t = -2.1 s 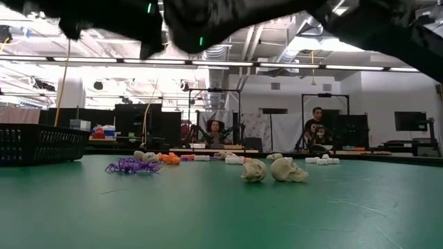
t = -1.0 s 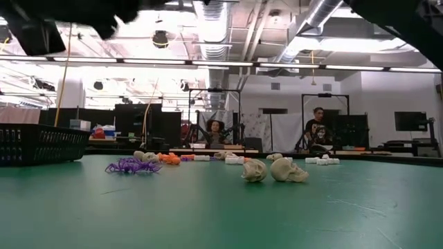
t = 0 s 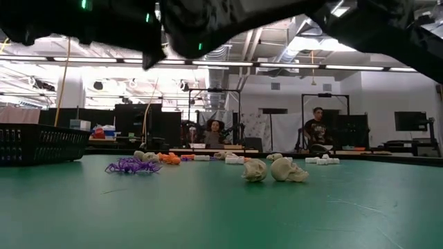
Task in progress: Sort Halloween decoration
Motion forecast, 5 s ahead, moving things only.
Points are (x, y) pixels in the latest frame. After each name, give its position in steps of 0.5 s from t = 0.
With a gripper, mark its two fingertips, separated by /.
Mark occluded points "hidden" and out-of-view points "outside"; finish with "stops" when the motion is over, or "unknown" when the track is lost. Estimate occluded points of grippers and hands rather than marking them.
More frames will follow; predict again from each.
robot's left gripper: (29, 37)/(29, 37) (29, 52)/(29, 52) outside outside outside outside outside outside outside outside outside
robot's right gripper: outside outside outside outside outside outside outside outside outside outside (2, 48)/(20, 56)

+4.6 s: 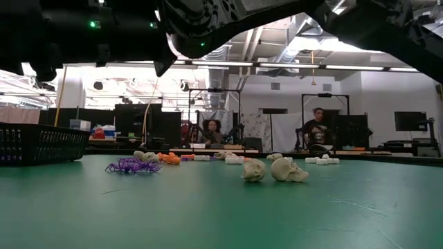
dark toy spider: (144, 167) (144, 167) (144, 167) (144, 167) (144, 167) (144, 167) (144, 167) (146, 167) (149, 158) (154, 131) hidden
robot's right gripper: outside (60, 37)/(68, 43) (253, 46)/(250, 52) (232, 71)/(232, 76) (164, 131)/(165, 129) (150, 157)/(152, 152) (138, 171)/(140, 165) (139, 173)/(142, 171) (142, 168)/(142, 167) (135, 107)/(136, 108) (71, 80)/(72, 80)

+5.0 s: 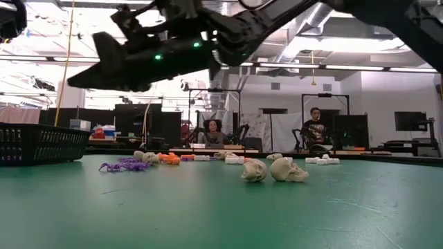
robot's right gripper: (71, 80)/(72, 80) (51, 82)/(53, 82) (59, 68)/(62, 69) (49, 97)/(53, 98) (43, 108)/(56, 109) (146, 88)/(144, 89) (266, 98)/(265, 100) (281, 135)/(282, 135) (286, 143)/(287, 142) (284, 169)/(287, 164) (284, 165)/(287, 163)

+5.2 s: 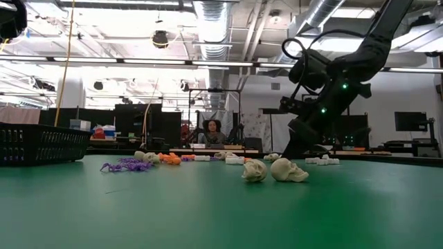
robot's right gripper: (285, 164)/(286, 164) (254, 138)/(255, 138) (182, 82)/(183, 82) (53, 61)/(55, 62) outside outside outside (157, 103)/(156, 106) (246, 126)/(243, 129) (210, 100)/(212, 102) (172, 129)/(179, 130)

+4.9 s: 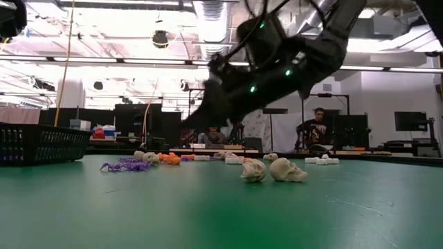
purple toy spider: (115, 167) (115, 167) (115, 167) (115, 167) (115, 167) (115, 167) (115, 167) (115, 167) (115, 167) (115, 167) (102, 169)
robot's right gripper: (179, 127)/(185, 128) (167, 143)/(178, 143) (163, 158)/(175, 158) (165, 162)/(171, 162) (176, 120)/(178, 120) (299, 65)/(299, 68) outside outside (306, 38)/(307, 50) (153, 88)/(158, 93) (124, 143)/(132, 142)

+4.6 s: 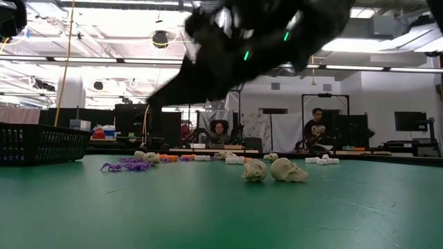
purple toy spider: (115, 167) (99, 169) (83, 171) (76, 172) stops
purple toy spider: (135, 166) (138, 165) (142, 165) (134, 151) (117, 129) (93, 109) (66, 90) hidden hidden hidden hidden
robot's right gripper: (147, 106)/(152, 109) (119, 152)/(126, 150) (135, 170)/(142, 168) (136, 165)/(136, 165) (110, 125)/(110, 125) (74, 71)/(74, 71) (50, 73)/(50, 73) (50, 68)/(56, 70) (106, 115)/(110, 117) (114, 154)/(119, 151) (121, 159)/(128, 154)

